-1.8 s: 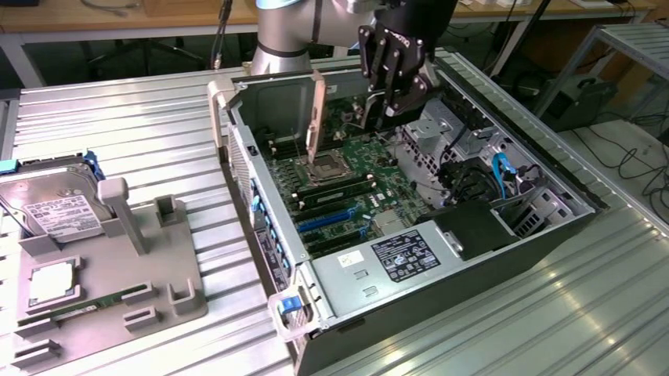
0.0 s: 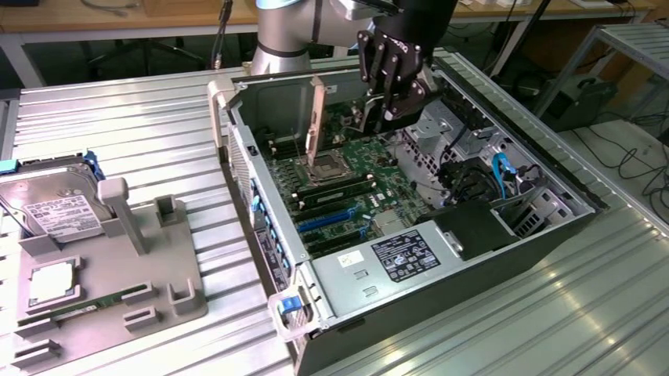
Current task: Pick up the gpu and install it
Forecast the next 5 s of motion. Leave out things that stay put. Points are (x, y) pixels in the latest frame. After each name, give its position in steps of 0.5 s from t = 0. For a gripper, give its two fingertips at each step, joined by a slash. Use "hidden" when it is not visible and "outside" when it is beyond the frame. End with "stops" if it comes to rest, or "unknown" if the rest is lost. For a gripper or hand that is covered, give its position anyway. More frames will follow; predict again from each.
graphics card with metal bracket: (367, 116) (367, 117) (366, 118) (365, 119) (365, 121) (364, 123) (364, 124) stops

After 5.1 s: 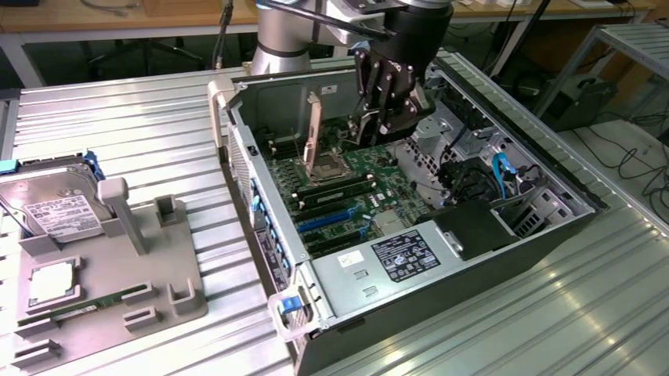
graphics card with metal bracket: (362, 129) (362, 131) (361, 132) (360, 134) (359, 137) (358, 140) (357, 144) (356, 148) (355, 154) (353, 159) (352, 163)
gripper: (371, 133)/(378, 142) (371, 134)/(378, 143) (370, 136)/(377, 145) (370, 137)/(377, 146) (369, 138)/(376, 147) (369, 140)/(376, 149) (368, 144)/(374, 153) (367, 149)/(373, 158) (365, 154)/(372, 163) (364, 159)/(370, 167) (363, 161)/(369, 170)

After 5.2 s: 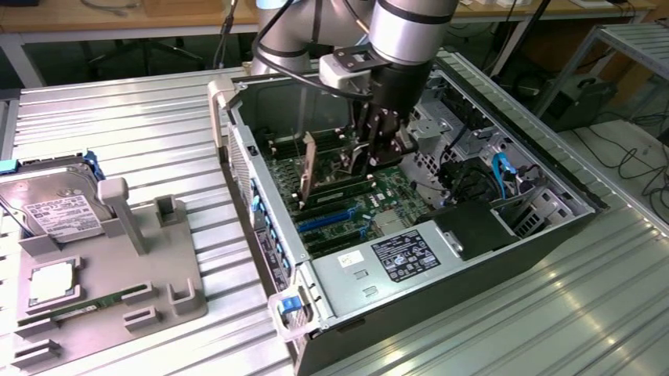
graphics card with metal bracket: (351, 164) (350, 165) (349, 166) (348, 167) (344, 169) (340, 173) (336, 175) (334, 177) stops
gripper: (362, 162)/(369, 171) (361, 163)/(367, 171) (361, 163)/(367, 171) (358, 164)/(365, 173) (356, 167)/(362, 176) (351, 172)/(356, 181) (348, 176)/(353, 185) (347, 177)/(352, 186) stops

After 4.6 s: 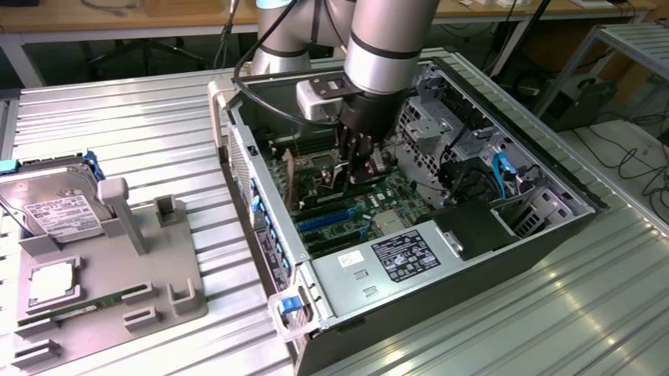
graphics card with metal bracket: (332, 179) (332, 181) (331, 183) (331, 185) (331, 186) (330, 187) (330, 189) (328, 191) (327, 194) stops
gripper: (346, 179)/(350, 188) (344, 181)/(349, 190) (344, 181)/(348, 191) (344, 183)/(349, 192) (344, 185)/(349, 194) (343, 185)/(348, 195) (343, 187)/(347, 196) (341, 188)/(346, 198) (341, 192)/(346, 201) (338, 194)/(343, 203) (338, 196)/(342, 205)

